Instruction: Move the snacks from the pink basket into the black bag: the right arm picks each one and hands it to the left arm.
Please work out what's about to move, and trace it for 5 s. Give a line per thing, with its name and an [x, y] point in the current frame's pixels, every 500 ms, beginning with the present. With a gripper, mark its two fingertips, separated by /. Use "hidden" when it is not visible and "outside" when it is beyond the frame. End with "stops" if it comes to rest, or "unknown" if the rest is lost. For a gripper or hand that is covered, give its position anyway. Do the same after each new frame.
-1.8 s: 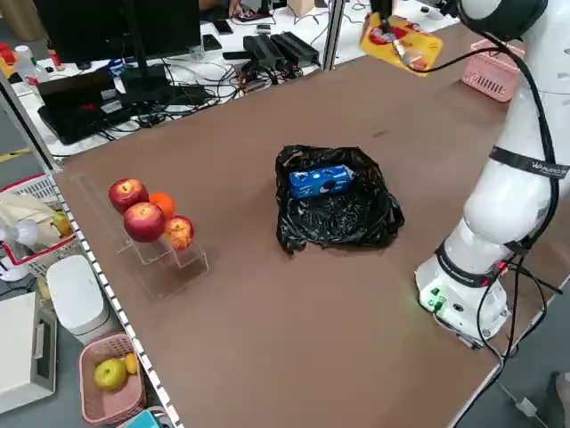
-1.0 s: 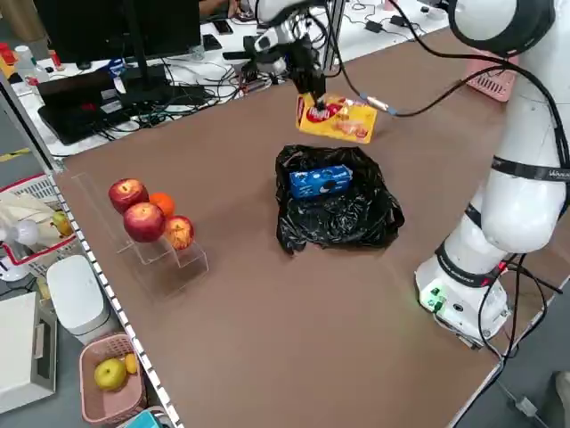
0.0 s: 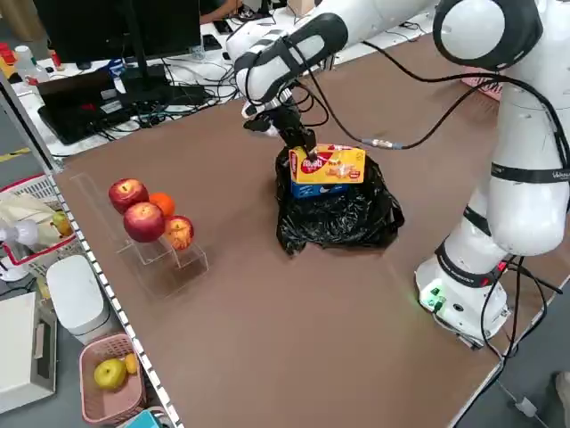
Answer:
yellow Nabati wafer pack: [327, 165] [324, 174] [322, 182] [320, 191] stops
left gripper: [312, 160]/[314, 156] [315, 144]/[318, 140] [318, 128]/[321, 124] [321, 111]/[324, 108] [324, 82]/[328, 80] [319, 52]/[323, 51] [316, 34]/[320, 33] outside outside outside [324, 16]/[328, 15]
right gripper: outside outside outside outside [495, 72]/[501, 70] [504, 66]/[510, 65] [508, 62]/[514, 64] [506, 65]/[513, 67] [504, 67]/[512, 70] stops

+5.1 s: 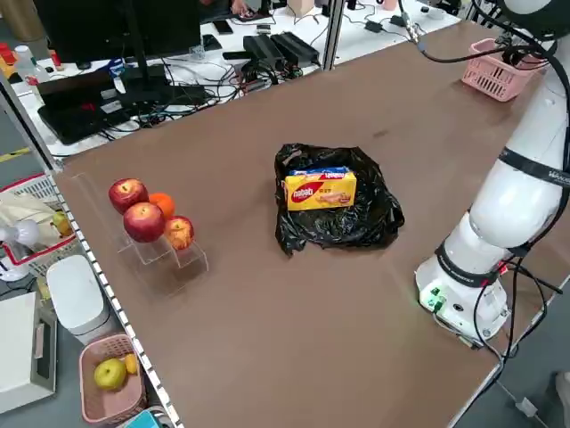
left gripper: [324, 16]/[328, 15] [322, 16]/[326, 15] [322, 16]/[325, 15] [322, 17]/[325, 16] [322, 17]/[325, 16] [322, 18]/[325, 17] [322, 19]/[325, 19] [325, 20]/[328, 19] [341, 20]/[345, 18] [358, 19]/[361, 18] [381, 17]/[385, 15]
right gripper: [502, 69]/[510, 72] [502, 69]/[509, 71] [501, 66]/[507, 68] [500, 63]/[505, 64] [499, 60]/[502, 61] [496, 46]/[500, 47] [494, 32]/[497, 33] [492, 21]/[495, 22] outside outside outside

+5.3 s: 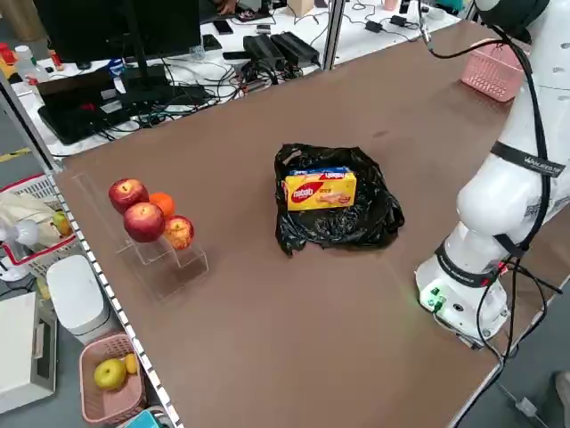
teal snack packet: [449, 3] [449, 4] [448, 5] [447, 7] [442, 8] [438, 10] [422, 18] [371, 56] [358, 95] [345, 134] [334, 171]
left gripper: [402, 13]/[405, 12] [412, 12]/[415, 10] [422, 11]/[425, 8] [429, 10]/[432, 8] [426, 12]/[428, 10] [422, 14]/[424, 12] [408, 23]/[410, 20] [362, 59]/[364, 56] [349, 98]/[351, 94] [336, 136]/[338, 132] [324, 161]/[327, 157]

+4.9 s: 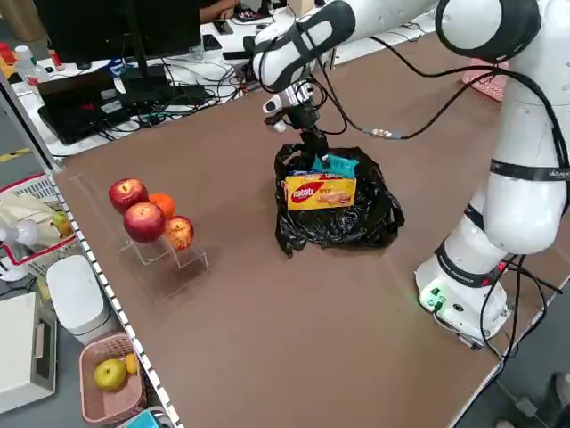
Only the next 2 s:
teal snack packet: [335, 166] [331, 191] [327, 216] stops
left gripper: [325, 167]/[328, 162] [319, 137]/[322, 134] [313, 107]/[317, 105] outside outside

